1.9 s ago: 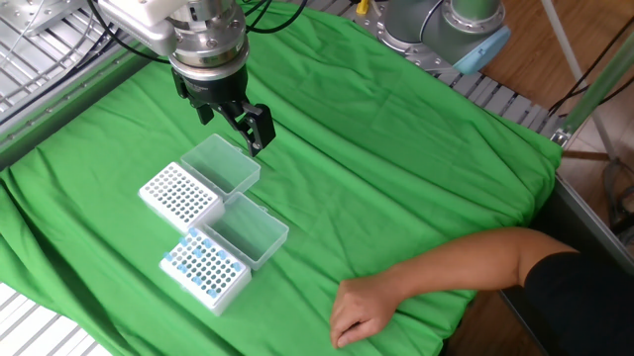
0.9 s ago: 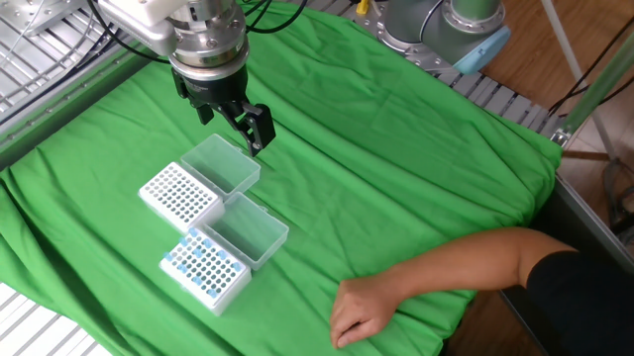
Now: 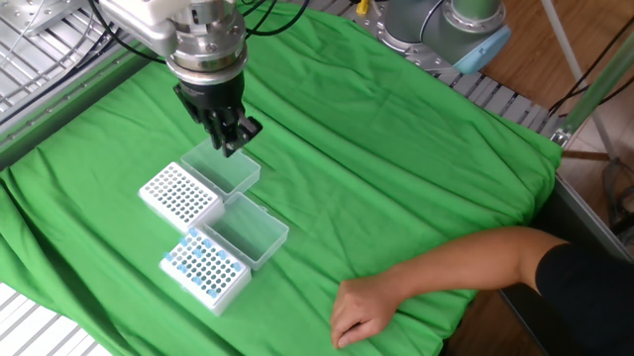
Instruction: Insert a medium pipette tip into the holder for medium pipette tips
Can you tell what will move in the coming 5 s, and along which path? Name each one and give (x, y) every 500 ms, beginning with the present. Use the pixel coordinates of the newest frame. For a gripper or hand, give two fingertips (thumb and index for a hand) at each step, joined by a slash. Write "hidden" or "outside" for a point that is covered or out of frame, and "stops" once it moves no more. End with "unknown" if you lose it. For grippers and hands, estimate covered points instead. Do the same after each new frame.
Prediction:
human hand: (339, 345)/(334, 344) (339, 345)/(334, 344) (338, 340)/(332, 341) (331, 320)/(325, 331) (334, 303)/(322, 302) (332, 297)/(327, 289) (333, 301)/(327, 293) stops
gripper: (226, 149)/(226, 149) (229, 171)/(228, 171) (242, 200)/(240, 198) (253, 216)/(252, 215) (271, 219)/(243, 205) (277, 214)/(248, 203) (264, 231)/(235, 220) (252, 254)/(226, 243) (247, 269)/(223, 258) (245, 276)/(223, 265) (247, 275)/(225, 265)

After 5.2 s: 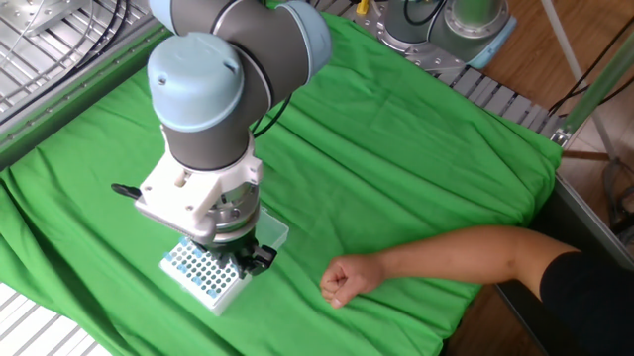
white pipette tip holder with clear lid: (199, 183) (199, 183) (199, 183) (199, 183) (199, 183) (201, 185) (208, 197) (236, 218) (235, 219) stops
white clear-lidded box of assorted blue tips: (224, 253) (224, 253) (224, 253) (225, 252) (228, 249) (230, 251) (239, 262) (270, 289) stops
blue pipette tip: (236, 269) (236, 269) (236, 269) (237, 266) (237, 256) (229, 238) (216, 207) (213, 192) (213, 191) (204, 193) (201, 193)
blue pipette tip: (213, 294) (213, 294) (213, 294) (214, 293) (218, 289) (219, 291) (225, 302) (256, 331) stops
human hand: (334, 306)/(326, 297) (334, 306)/(326, 297) (334, 307)/(326, 297) (334, 307)/(326, 297) (334, 307)/(326, 297) (300, 258)/(291, 246) (238, 207)/(234, 198) (278, 232)/(267, 231) (276, 232)/(265, 231) stops
gripper: (246, 274)/(227, 265) (248, 272)/(232, 264) (242, 267)/(240, 266) (242, 264)/(242, 264) (242, 251)/(241, 251) (236, 233)/(235, 233) (221, 203)/(221, 203) (215, 184)/(215, 184) (215, 182)/(214, 182) (206, 185)/(205, 185) (203, 185)/(202, 184)

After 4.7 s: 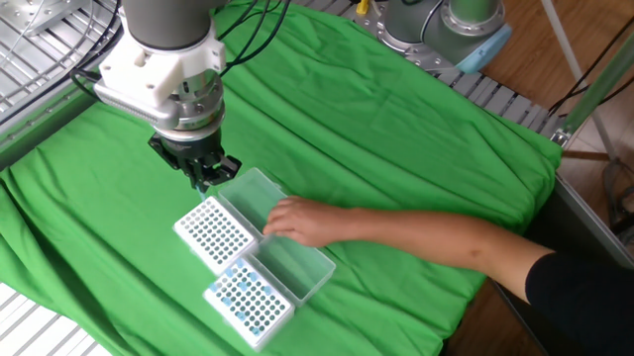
white pipette tip holder with clear lid: (234, 220) (231, 222) (231, 222) (231, 222) (231, 222) (231, 222) (230, 222) (209, 206) (193, 199) (193, 198) (194, 191)
white clear-lidded box of assorted blue tips: (268, 290) (268, 290) (268, 290) (268, 290) (268, 290) (268, 290) (268, 289) (247, 267) (236, 253) (237, 251) (236, 244)
blue pipette tip: (201, 194) (201, 193) (201, 194) (201, 195) (203, 197) (206, 204) (205, 204) (185, 188) hidden hidden hidden
blue pipette tip: (255, 330) (255, 330) (255, 330) (255, 330) (255, 330) (255, 330) (254, 330) (235, 306) (228, 292) (232, 289) (230, 278)
human hand: (274, 233)/(263, 232) (273, 233)/(261, 235) (273, 233)/(261, 235) (273, 233)/(261, 235) (273, 233)/(261, 235) (273, 233)/(261, 235) (273, 233)/(260, 235) (252, 216)/(239, 215) (238, 206)/(224, 203) (238, 204)/(224, 202) (238, 198)/(224, 196)
gripper: (203, 185)/(202, 185) (203, 185)/(202, 185) (203, 187)/(203, 187) (204, 189)/(203, 188) (205, 191)/(203, 190) (220, 196)/(199, 190) (223, 198)/(202, 192) (237, 224)/(218, 216) (251, 252)/(232, 242) (242, 272)/(224, 262) (241, 273)/(223, 263)

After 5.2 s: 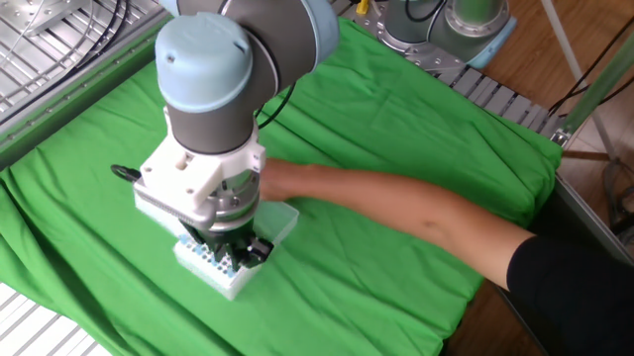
gripper: (241, 268)/(223, 258) (242, 256)/(224, 246) (243, 266)/(224, 257) (239, 281)/(220, 271) (234, 283)/(215, 274) (236, 286)/(217, 276) (235, 282)/(216, 273) (236, 283)/(217, 274) (234, 287)/(217, 279) (232, 288)/(219, 282) (227, 278)/(226, 278)

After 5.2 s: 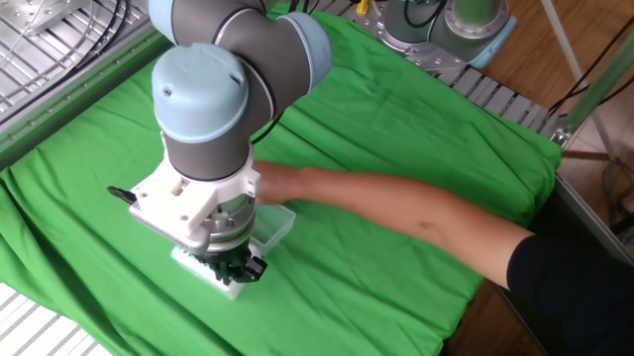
white pipette tip holder with clear lid: hidden hidden (191, 190) (190, 191) (189, 192) (189, 192) (190, 192) (195, 195) (214, 211) (215, 203) (218, 199)
white clear-lidded box of assorted blue tips: (234, 242) (237, 238) (236, 239) (235, 240) (235, 240) (235, 240) (236, 241) (241, 245) (265, 261) (263, 253) (267, 249)
blue pipette tip: hidden hidden hidden hidden hidden hidden hidden (167, 176) (186, 193) (190, 181) (192, 180)
blue pipette tip: (224, 279) (230, 270) (226, 272) (222, 275) (222, 273) (223, 259) (212, 226) (198, 193) (190, 174) stops
human hand: (235, 199)/(221, 197) (238, 195)/(224, 193) (238, 194)/(224, 193) (238, 196)/(224, 194) (262, 242)/(247, 229) (261, 253)/(242, 252) (248, 228)/(230, 226) (240, 205)/(225, 201) (261, 218)/(245, 220) (263, 208)/(247, 208) (264, 205)/(249, 205)
gripper: (228, 276)/(228, 275) (235, 263)/(235, 262) (231, 268)/(231, 268) (227, 272)/(226, 272) (227, 267)/(226, 267) (229, 256)/(228, 256) (223, 230)/(222, 229) (202, 187)/(201, 187) (191, 166)/(191, 166) (197, 166)/(196, 166) (198, 166)/(197, 166)

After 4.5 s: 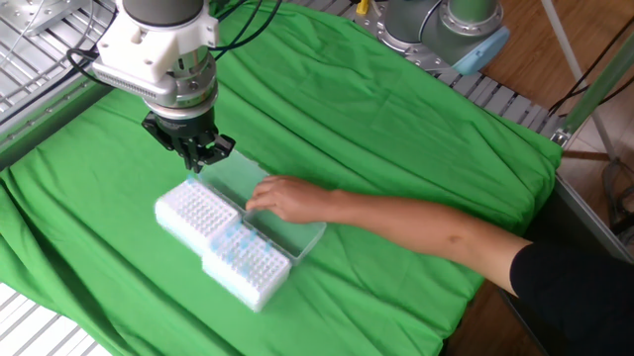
blue pipette tip: (194, 175) (194, 175) (192, 175) (191, 176) (190, 178) (191, 179) (194, 182) (195, 186) (194, 190) (194, 190) hidden
gripper: (197, 166)/(196, 166) (198, 166)/(197, 166) (195, 170)/(195, 170) (194, 171)/(193, 171) (193, 173)/(192, 173) (193, 176)/(193, 176) (201, 181)/(191, 178) (208, 181)/(193, 178) (215, 188)/(198, 184) (232, 220)/(216, 213) (251, 258)/(236, 249)

